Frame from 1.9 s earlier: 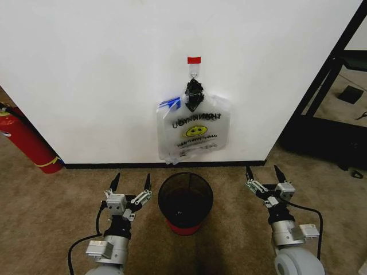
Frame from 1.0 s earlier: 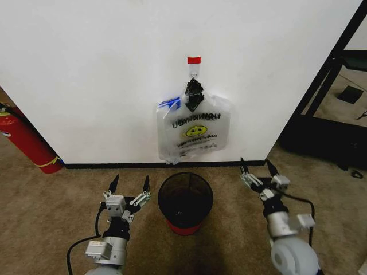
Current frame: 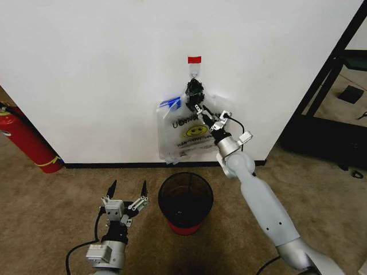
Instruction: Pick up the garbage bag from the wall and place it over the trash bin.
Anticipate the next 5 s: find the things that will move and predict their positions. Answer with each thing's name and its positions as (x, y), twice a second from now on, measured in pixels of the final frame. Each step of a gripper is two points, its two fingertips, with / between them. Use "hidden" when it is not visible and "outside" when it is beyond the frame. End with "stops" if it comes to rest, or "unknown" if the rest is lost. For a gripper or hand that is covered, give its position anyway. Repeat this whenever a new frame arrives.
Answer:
robot's right gripper: (203, 104)/(195, 99) (201, 105)/(193, 99) (199, 102)/(190, 96) (198, 99)/(190, 93) (197, 96)/(193, 93) (197, 95)/(197, 95) (199, 98)/(199, 98) (198, 107)/(198, 107) (199, 119)/(199, 119) (198, 131)/(198, 131) (198, 141)/(198, 141)

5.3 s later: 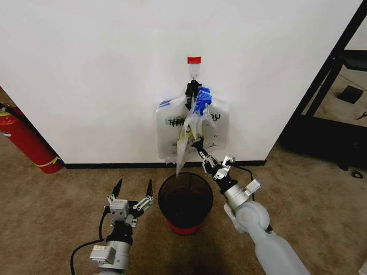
translucent smiley plastic bag with blue-taped handles: (195, 126) (197, 136) (203, 140) (201, 142) (206, 144) (207, 148) (206, 151) (204, 154) (203, 157) (204, 159) (204, 156)
robot's right gripper: (198, 146)/(198, 146) (197, 156)/(197, 156) (198, 168)/(198, 168) (199, 177)/(199, 177) (203, 184)/(203, 184) (205, 189)/(205, 189) (204, 197)/(204, 197) (204, 203)/(204, 203) (204, 211)/(204, 211) (204, 215)/(204, 215) (206, 209)/(206, 209)

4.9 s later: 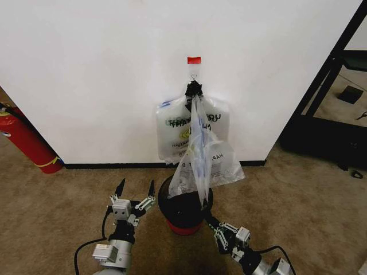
translucent smiley plastic bag with blue-taped handles: (204, 159) (202, 144) (201, 140) (200, 135) (199, 133) (197, 131) (197, 131) (198, 131) (199, 131) (202, 131) (207, 130)
robot's left gripper: (126, 180)/(152, 181) (126, 178)/(152, 179) (131, 160)/(157, 163) (150, 156)/(174, 161) (145, 160)/(170, 164) (148, 166)/(173, 170) (148, 170)/(172, 173) (147, 170)/(171, 173) (146, 170)/(171, 173) (146, 168)/(171, 172) (157, 154)/(181, 158)
robot's right gripper: (205, 214)/(205, 214) (213, 173)/(213, 173) (220, 162)/(220, 162) (230, 165)/(227, 166) (251, 183)/(236, 188) (233, 149)/(214, 163) (221, 142)/(205, 156) (215, 142)/(203, 152) (211, 146)/(208, 148) (211, 142)/(211, 142) (228, 136)/(227, 136)

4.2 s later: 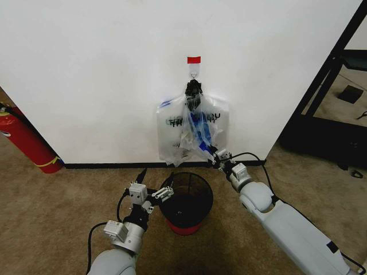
translucent smiley plastic bag with blue-taped handles: (199, 131) (204, 130) (208, 130) (212, 130) (213, 130) (214, 129) (212, 130) (213, 130) (214, 129) stops
robot's left gripper: (147, 170)/(171, 173) (146, 165)/(171, 168) (176, 144)/(200, 150) (202, 146)/(224, 155) (211, 139)/(232, 147) (205, 136)/(225, 144) (205, 132)/(224, 140) (202, 135)/(222, 143) (207, 136)/(220, 141) (211, 134)/(224, 139) (208, 135)/(221, 140)
robot's right gripper: (210, 146)/(210, 146) (218, 138)/(217, 138) (230, 137)/(230, 137) (238, 138)/(238, 138) (240, 137)/(240, 137) (240, 136)/(240, 136) (239, 137)/(238, 137) (240, 136)/(240, 136) (242, 135)/(242, 135) stops

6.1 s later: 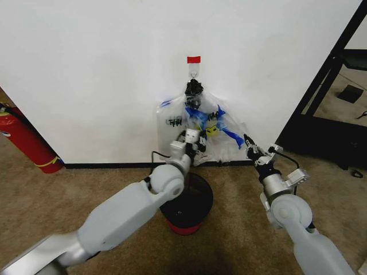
translucent smiley plastic bag with blue-taped handles: (213, 129) (210, 132) (203, 132) (201, 130) (202, 129) (202, 129) (202, 129) (203, 130) (204, 134) (205, 142) (205, 150)
robot's left gripper: (204, 131)/(204, 131) (191, 125)/(191, 125) (192, 130)/(193, 130) (198, 133)/(198, 133) (197, 135)/(198, 135) (199, 135)/(199, 135) (200, 135)/(200, 135) (200, 135)/(200, 135) (179, 137)/(179, 137) (171, 162)/(171, 162) (165, 147)/(165, 147)
robot's right gripper: (246, 136)/(246, 136) (246, 138)/(246, 138) (251, 141)/(241, 141) (238, 140)/(218, 147) (227, 136)/(209, 142) (220, 135)/(204, 140) (217, 138)/(211, 140) (218, 137)/(218, 137) (237, 129)/(237, 129) (241, 147)/(240, 147) (247, 129)/(247, 129)

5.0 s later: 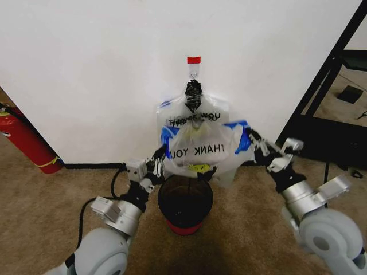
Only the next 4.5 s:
translucent smiley plastic bag with blue-taped handles: (205, 150) (201, 148) (193, 153) (180, 166) (179, 176) (183, 187) (190, 180) (185, 186) (186, 191) (186, 195)
robot's left gripper: (165, 147)/(165, 147) (165, 128)/(165, 128) (159, 143)/(159, 143) (151, 155)/(151, 155) (149, 172)/(149, 172) (157, 181)/(157, 181) (170, 179)/(170, 179) (158, 185)/(158, 185) (150, 200)/(151, 200) (151, 213)/(152, 213)
robot's right gripper: (247, 129)/(247, 129) (249, 109)/(249, 109) (226, 123)/(226, 123) (201, 146)/(201, 146) (203, 159)/(203, 159) (209, 169)/(209, 169) (220, 162)/(220, 162) (213, 178)/(213, 178) (225, 196)/(225, 196) (226, 205)/(226, 205)

